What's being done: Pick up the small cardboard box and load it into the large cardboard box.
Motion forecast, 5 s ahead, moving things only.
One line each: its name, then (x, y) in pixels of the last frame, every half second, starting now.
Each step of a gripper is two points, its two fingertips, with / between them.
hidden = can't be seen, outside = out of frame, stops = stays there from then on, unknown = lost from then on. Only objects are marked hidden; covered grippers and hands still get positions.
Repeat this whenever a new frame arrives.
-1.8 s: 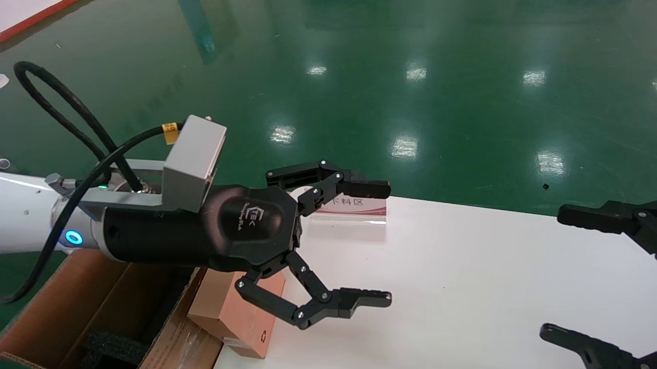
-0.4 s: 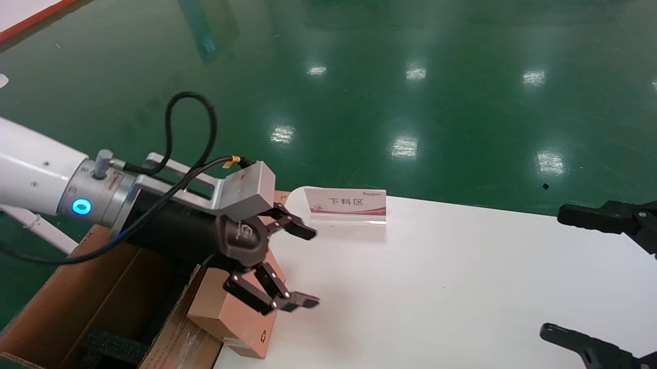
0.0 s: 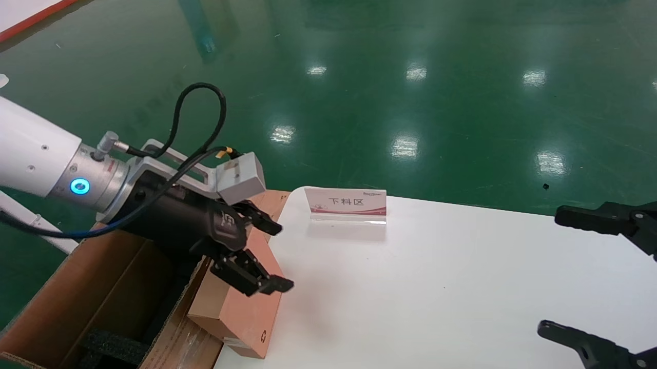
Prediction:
small cardboard box: (238, 291) (238, 291) (238, 291) (237, 292) (235, 293) (236, 293) (241, 277) (242, 269) (243, 262) stops
robot's left gripper: (298, 291)/(295, 241) (289, 271)/(276, 230) (262, 266)/(243, 230) (248, 294)/(228, 259) (237, 314)/(217, 277) (227, 316)/(206, 279) (229, 296)/(208, 263) (239, 260)/(217, 228) (247, 264)/(225, 232) (250, 273)/(229, 242) (252, 274)/(231, 244)
robot's right gripper: (627, 347)/(636, 236) (616, 331)/(625, 242) (603, 301)/(608, 260) (601, 284)/(602, 274) (601, 284)/(602, 274) (603, 300)/(607, 261) (615, 330)/(623, 243) (626, 346)/(635, 236) stops

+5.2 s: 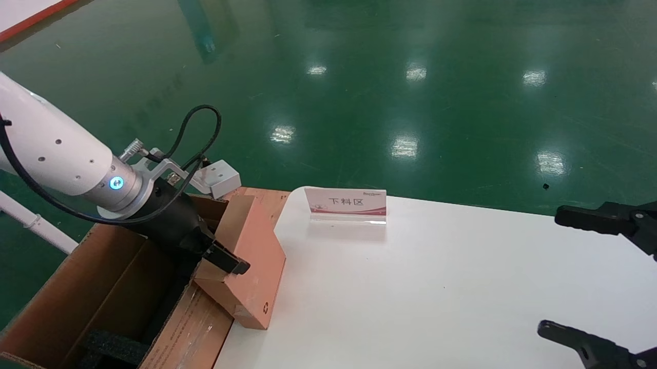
small cardboard box: (241, 262) (240, 263) (241, 223) (184, 134) (99, 183) (78, 231) (78, 269) (69, 269) (66, 275) (70, 268) (74, 262)
robot's left gripper: (252, 274)/(231, 244) (252, 269)/(237, 248) (271, 213)/(261, 200) (200, 139)/(190, 123) (99, 178)/(86, 164) (84, 224)/(69, 214) (86, 260)/(72, 251) (77, 266)/(64, 257) (70, 269)/(57, 259) (75, 260)/(62, 251) (82, 255)/(70, 246)
robot's right gripper: (626, 346)/(635, 236) (616, 330)/(624, 243) (603, 300)/(608, 260) (601, 291)/(604, 267) (605, 306)/(611, 256) (618, 333)/(626, 241) (628, 347)/(637, 235) stops

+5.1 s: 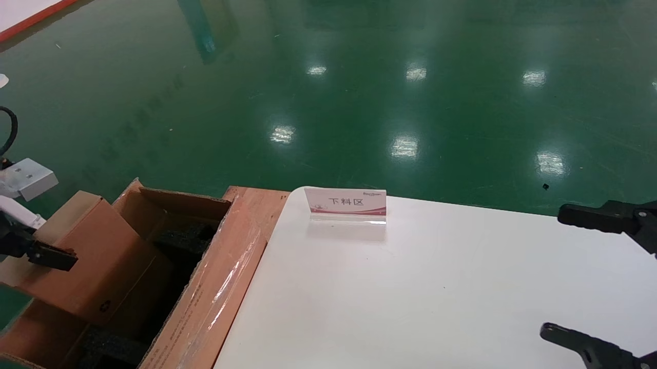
small cardboard box: (75, 260) (85, 269) (92, 276) (94, 281) (119, 295) (152, 314) stops
robot's left gripper: (83, 255)/(71, 247) (90, 261)/(79, 253) (96, 274)/(85, 266) (96, 280)/(84, 272) (98, 281)/(79, 268) (132, 255)/(108, 232) (199, 205)/(179, 171) (246, 209)/(231, 169) (306, 239)/(300, 188) (362, 277)/(363, 210) (393, 307)/(398, 217)

